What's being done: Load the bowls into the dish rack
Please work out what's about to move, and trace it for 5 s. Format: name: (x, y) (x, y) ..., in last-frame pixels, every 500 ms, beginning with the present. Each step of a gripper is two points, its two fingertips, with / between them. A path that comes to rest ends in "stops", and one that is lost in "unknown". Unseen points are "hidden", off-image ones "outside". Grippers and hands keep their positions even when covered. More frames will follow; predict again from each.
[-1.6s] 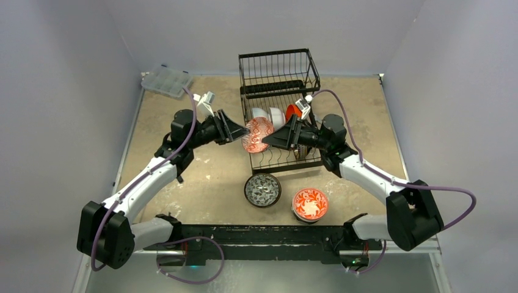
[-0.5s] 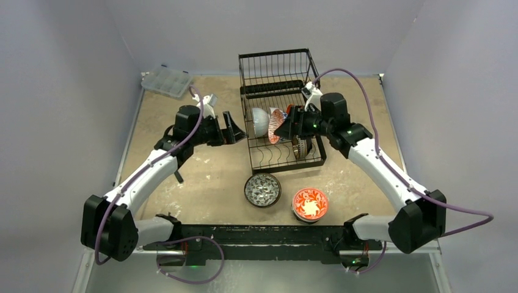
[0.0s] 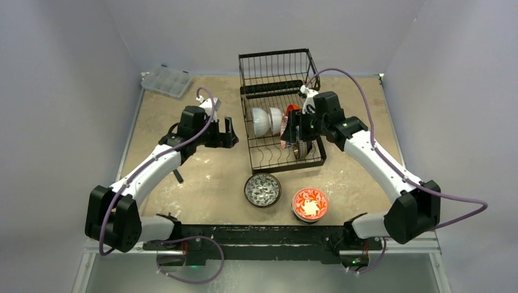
pink patterned bowl: (287, 131) (285, 135) (283, 139) (281, 142) (280, 144) stops
robot's left gripper: (216, 138)/(237, 140) (206, 139)/(229, 141) (206, 140)/(228, 143) (206, 140)/(229, 143) (207, 140)/(229, 143) (207, 141)/(229, 143) (207, 141)/(229, 144) (207, 141)/(230, 144) (213, 142)/(233, 145) (248, 159)/(263, 164) (270, 179)/(282, 186)
robot's right gripper: (282, 137)/(297, 135) (279, 144)/(295, 139) (280, 149)/(296, 143) (278, 151)/(294, 145) (277, 152)/(292, 146) (275, 153)/(291, 147) (274, 152)/(294, 144) (270, 143)/(291, 135) (262, 139)/(283, 131) (279, 135)/(295, 133) (283, 136)/(296, 136)

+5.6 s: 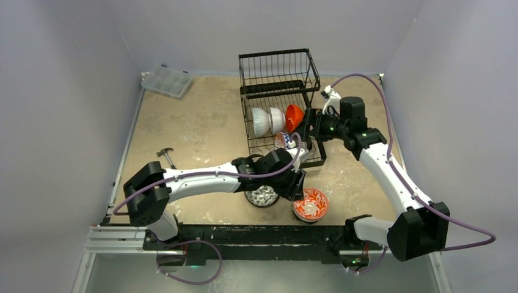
orange and white floral bowl: (310, 204) (310, 204) (310, 204) (310, 204) (309, 203) (306, 200) (298, 184) (287, 166) (275, 151) (271, 145) (274, 145)
robot's left gripper: (295, 192)/(303, 198) (299, 193)/(305, 197) (295, 188)/(302, 194) (296, 190)/(302, 195) (299, 192)/(300, 193) (297, 189)/(297, 189) (288, 177)/(289, 177) (278, 160)/(279, 160) (260, 145)/(260, 145) (258, 142)/(259, 142) (260, 140)/(266, 140)
robot's right gripper: (291, 134)/(308, 133) (292, 134)/(310, 133) (292, 134)/(310, 132) (292, 134)/(310, 132) (292, 134)/(310, 132) (293, 130)/(311, 129) (293, 129)/(310, 128) (291, 129)/(308, 127) (282, 140)/(294, 140) (269, 143)/(277, 144) (278, 145)/(280, 145)

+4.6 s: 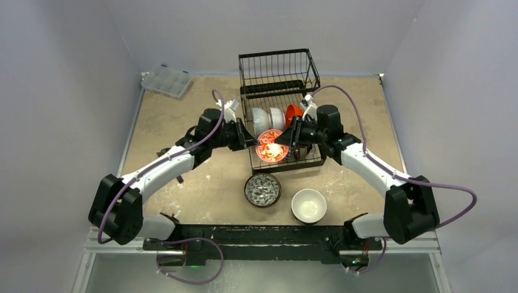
orange and white floral bowl: (272, 146) (274, 145) (266, 150) (254, 138) (256, 132) (256, 131) (258, 132) (260, 132) (263, 138) (264, 144) (266, 147)
robot's left gripper: (258, 142)/(259, 142) (260, 142)/(268, 141) (257, 149)/(258, 149) (248, 140)/(249, 139) (253, 131)/(253, 131) (252, 130)/(252, 130) (248, 131)/(257, 128) (233, 129)/(244, 125) (221, 126)/(237, 126) (212, 130)/(232, 131) (205, 131)/(226, 133)
robot's right gripper: (273, 142)/(278, 142) (277, 143)/(279, 143) (269, 138)/(283, 136) (265, 137)/(278, 136) (259, 135)/(267, 135) (259, 132)/(263, 134) (259, 139)/(266, 141) (262, 133)/(271, 133) (264, 138)/(277, 137) (257, 145)/(272, 141) (258, 149)/(275, 144)

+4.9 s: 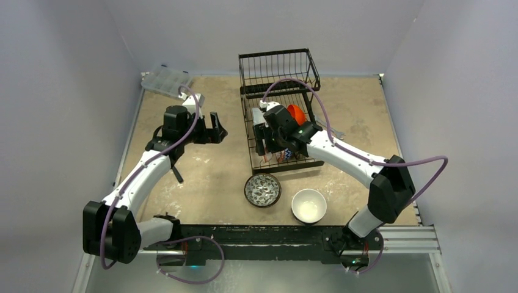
pink patterned bowl: (280, 148) (280, 148) (280, 148) (280, 148) (280, 148) (280, 148) (280, 148) (280, 148) (274, 146) (264, 144) (261, 143)
orange and white floral bowl: (265, 146) (266, 148) (267, 149) (267, 150) (267, 150) (267, 150) (267, 150) (267, 150) (260, 148) (249, 144) (246, 143)
black wire dish rack: (282, 112) (282, 112) (282, 112) (282, 112) (282, 112) (282, 112) (282, 112) (282, 112) (277, 111) (268, 110) (265, 109)
pale grey bowl: (261, 121) (261, 121) (261, 121) (261, 121) (261, 121) (261, 121) (261, 121) (261, 121) (256, 119) (248, 116) (246, 116)
small white bowl: hidden hidden hidden hidden hidden hidden hidden (277, 120) (273, 119) (265, 118) (263, 117)
solid orange bowl: (295, 117) (295, 117) (295, 117) (295, 117) (295, 117) (295, 117) (295, 117) (295, 117) (291, 117) (284, 118) (282, 118)
blue zigzag bowl: (287, 146) (287, 146) (287, 146) (287, 146) (287, 146) (287, 146) (287, 146) (287, 146) (281, 145) (269, 144) (265, 144)
dark bowl with patterned band: (302, 145) (302, 145) (302, 145) (302, 145) (302, 145) (302, 145) (302, 145) (302, 145) (296, 144) (285, 145) (282, 145)
robot's left gripper: (205, 131)/(226, 133) (205, 132)/(226, 133) (205, 133)/(226, 134) (205, 133)/(226, 134) (205, 133)/(226, 134) (205, 133)/(226, 134) (205, 133)/(226, 135) (211, 140)/(230, 139) (224, 151)/(241, 148) (226, 151)/(242, 148) (215, 154)/(232, 150)
robot's right gripper: (258, 149)/(274, 144) (260, 150)/(276, 145) (260, 153)/(276, 147) (259, 153)/(275, 148) (257, 149)/(279, 142) (256, 141)/(278, 135) (289, 127)/(309, 128) (314, 141)/(328, 147) (315, 147)/(319, 148) (296, 152)/(300, 153) (297, 151)/(301, 152)

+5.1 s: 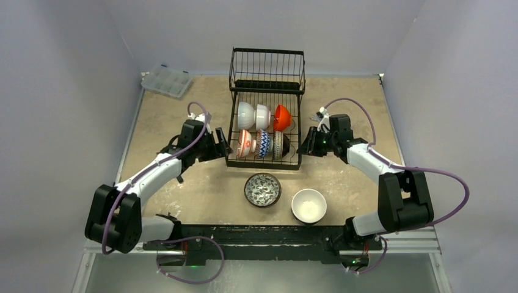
cream white bowl: (309, 206) (309, 206) (309, 206) (309, 206) (309, 206) (309, 206) (309, 206) (309, 206) (307, 204) (298, 184) (282, 165)
robot's left gripper: (216, 154)/(232, 151) (226, 157)/(231, 156) (230, 157)/(233, 156) (234, 158)/(237, 158) (231, 163)/(244, 160) (246, 170)/(259, 171) (284, 183)/(296, 190) (294, 196)/(301, 201) (298, 195)/(299, 196) (291, 175)/(292, 176) (263, 155)/(264, 155)
robot's right gripper: (297, 151)/(301, 152) (298, 151)/(302, 152) (297, 142)/(300, 142) (299, 142)/(305, 142) (299, 136)/(309, 136) (294, 135)/(305, 135) (292, 136)/(303, 137) (292, 137)/(304, 137) (293, 137)/(306, 137) (293, 131)/(310, 130) (290, 125)/(305, 125)

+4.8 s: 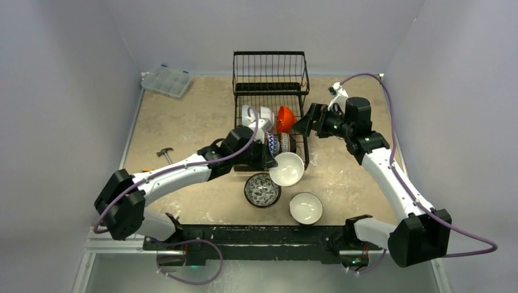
cream white bowl: (287, 169) (273, 155) (259, 142) (255, 135) (255, 135) (254, 138) (256, 138) (265, 105) (267, 74) (267, 57) hidden
robot's left gripper: (276, 163)/(277, 163) (242, 143)/(243, 142) (244, 137)/(245, 136) (245, 132)/(246, 132) (246, 132)/(247, 132) (243, 135)/(251, 133) (234, 135)/(247, 129) (208, 132)/(217, 122) (197, 134)/(213, 127) (190, 141)/(209, 136) (190, 141)/(209, 136)
robot's right gripper: (292, 126)/(309, 126) (279, 136)/(288, 136) (263, 140)/(270, 140) (259, 142)/(265, 143) (257, 142)/(261, 143) (256, 145)/(262, 147) (258, 145)/(265, 146) (265, 114)/(274, 113) (266, 79)/(281, 74) (266, 60)/(283, 54) (248, 76)/(264, 64)

